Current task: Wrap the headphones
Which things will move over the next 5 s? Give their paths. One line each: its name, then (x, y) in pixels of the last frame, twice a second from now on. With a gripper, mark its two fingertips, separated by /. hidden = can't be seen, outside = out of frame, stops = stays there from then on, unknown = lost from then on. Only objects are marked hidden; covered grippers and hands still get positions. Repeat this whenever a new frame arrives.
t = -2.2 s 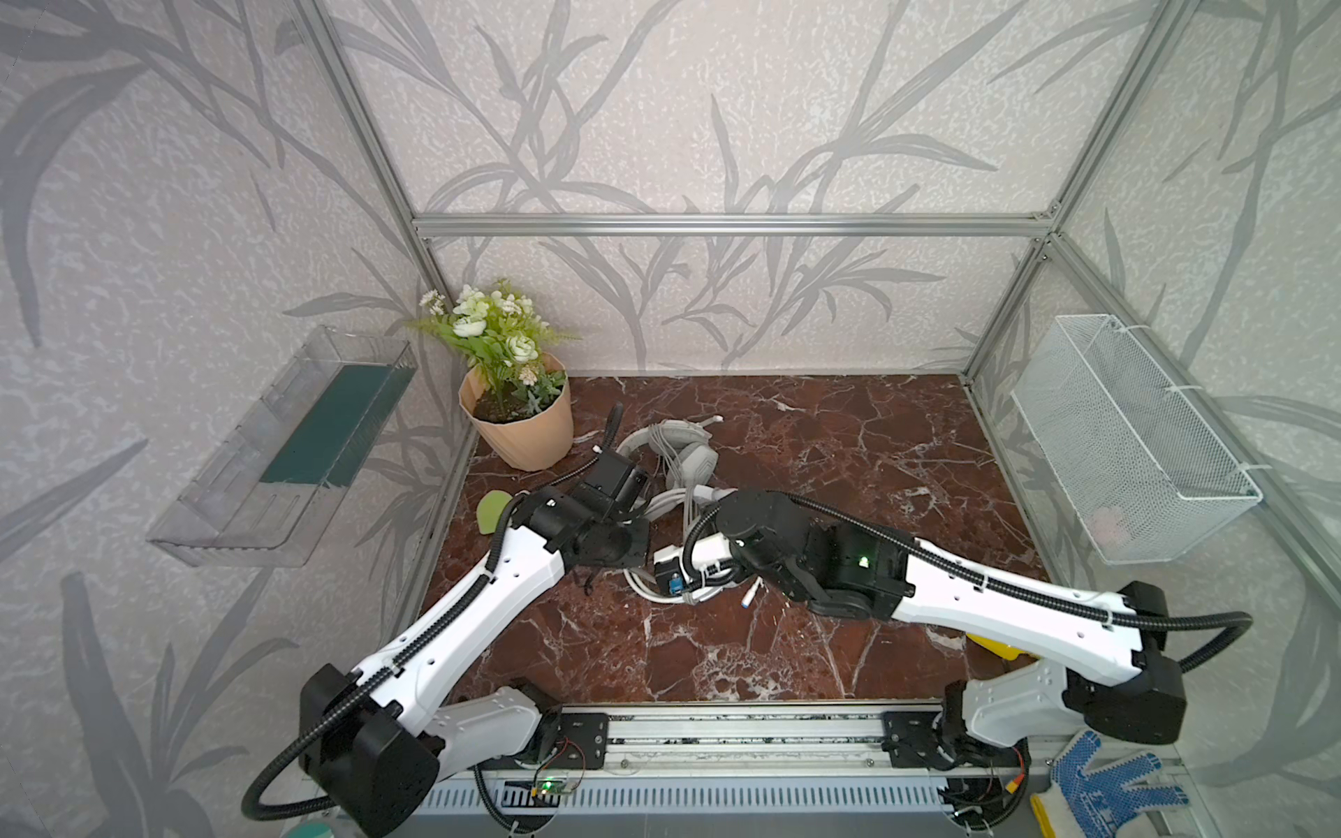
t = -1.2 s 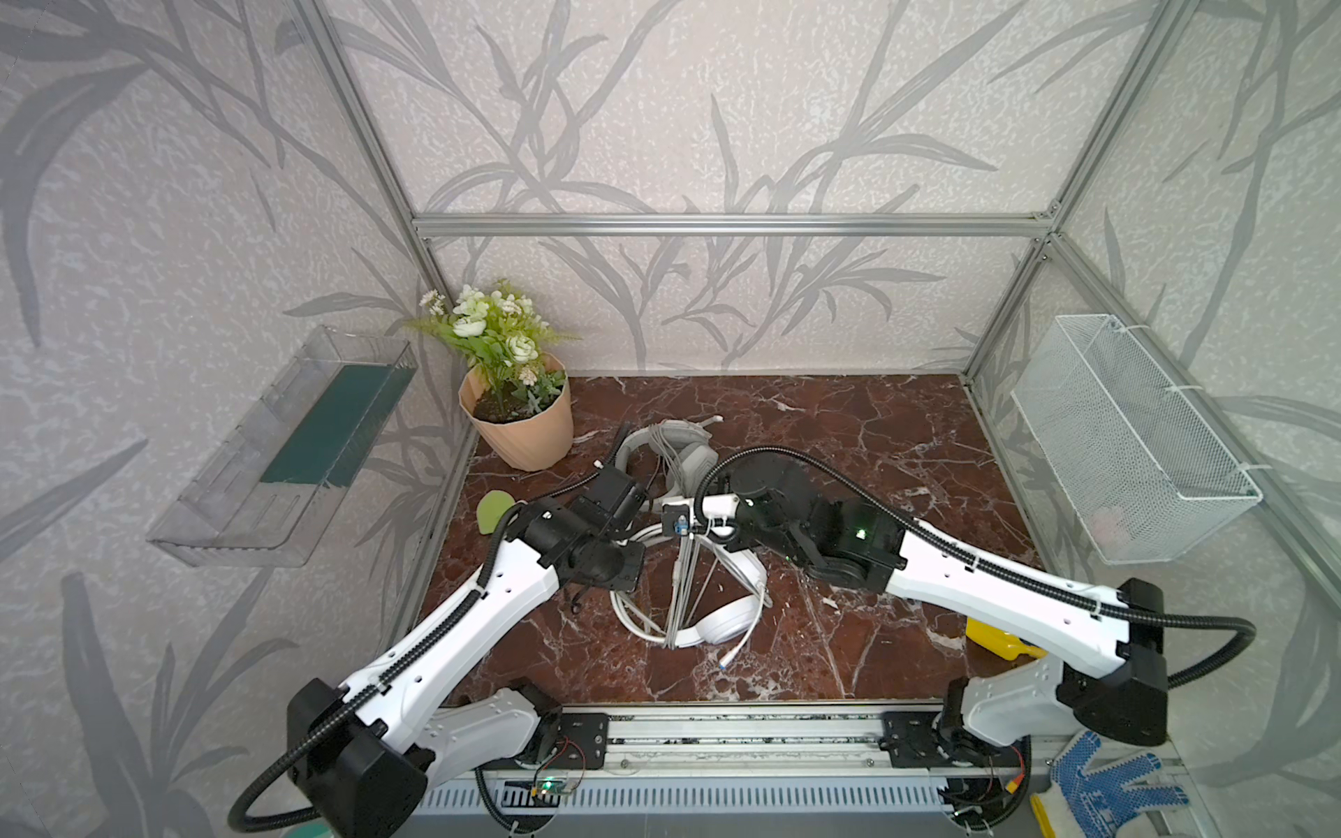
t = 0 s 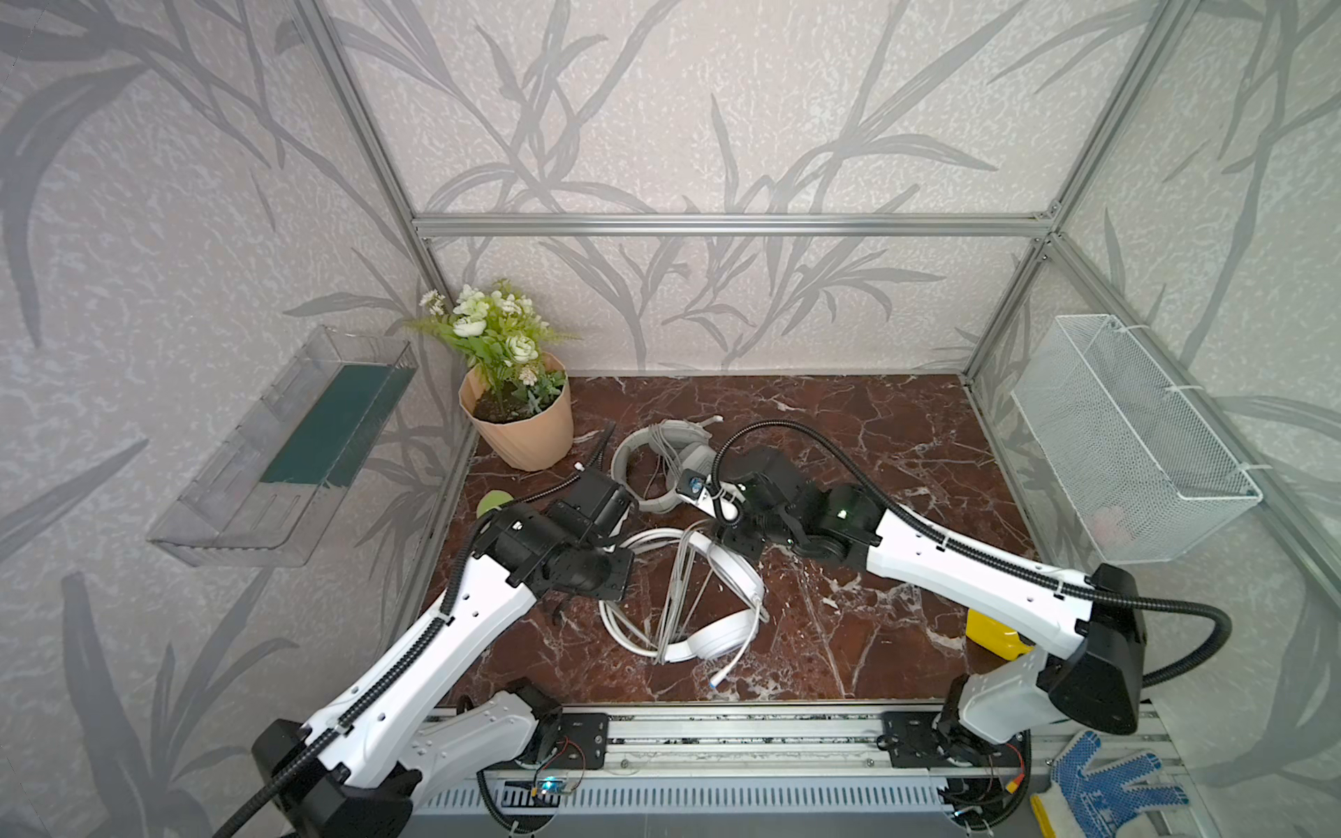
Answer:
white headphones with cable: (683, 595) (683, 595) (689, 585) (700, 559) (704, 560) (703, 572) (702, 576) (702, 579) stops
left gripper: (599, 593)/(612, 593) (600, 591)/(613, 591) (608, 582)/(620, 582) (624, 559)/(637, 559) (633, 563)/(645, 563) (632, 577)/(644, 577) (631, 581)/(643, 581) (630, 583)/(644, 583) (626, 585)/(646, 584) (618, 586)/(648, 583) (606, 577)/(645, 570)
right gripper: (719, 543)/(729, 551) (749, 533)/(773, 558) (792, 494)/(821, 534) (821, 520)/(849, 559) (818, 526)/(848, 569) stops

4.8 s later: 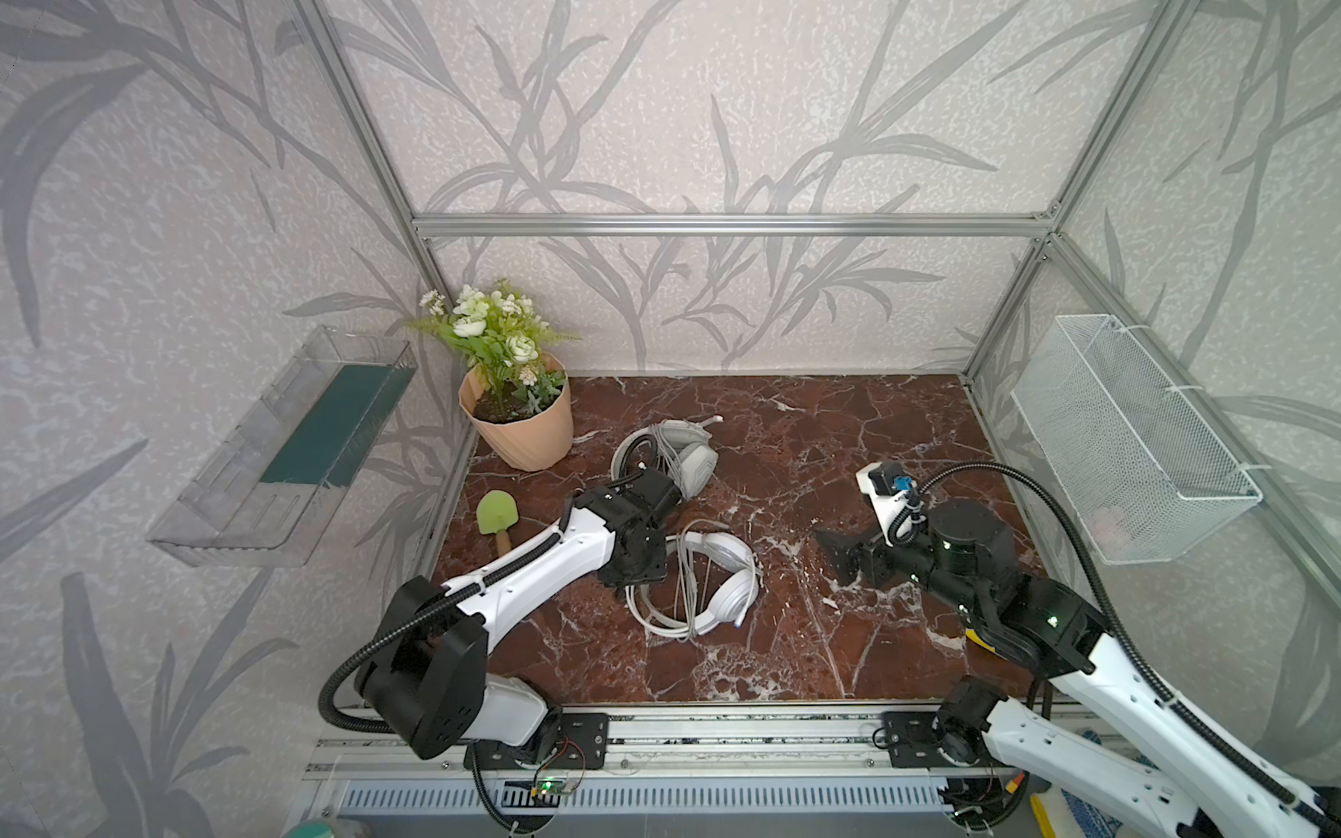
left gripper: (614, 587)/(650, 582) (595, 561)/(639, 551) (562, 532)/(587, 515) (555, 526)/(579, 512) (550, 520)/(573, 506) (556, 514)/(578, 501) (561, 507)/(583, 496) stops
right gripper: (813, 530)/(842, 576) (815, 530)/(842, 576) (830, 517)/(849, 559) (850, 511)/(859, 551) (869, 508)/(869, 541) (879, 502)/(877, 532) (889, 497)/(885, 523) (884, 497)/(880, 522) (872, 497)/(868, 522) stops

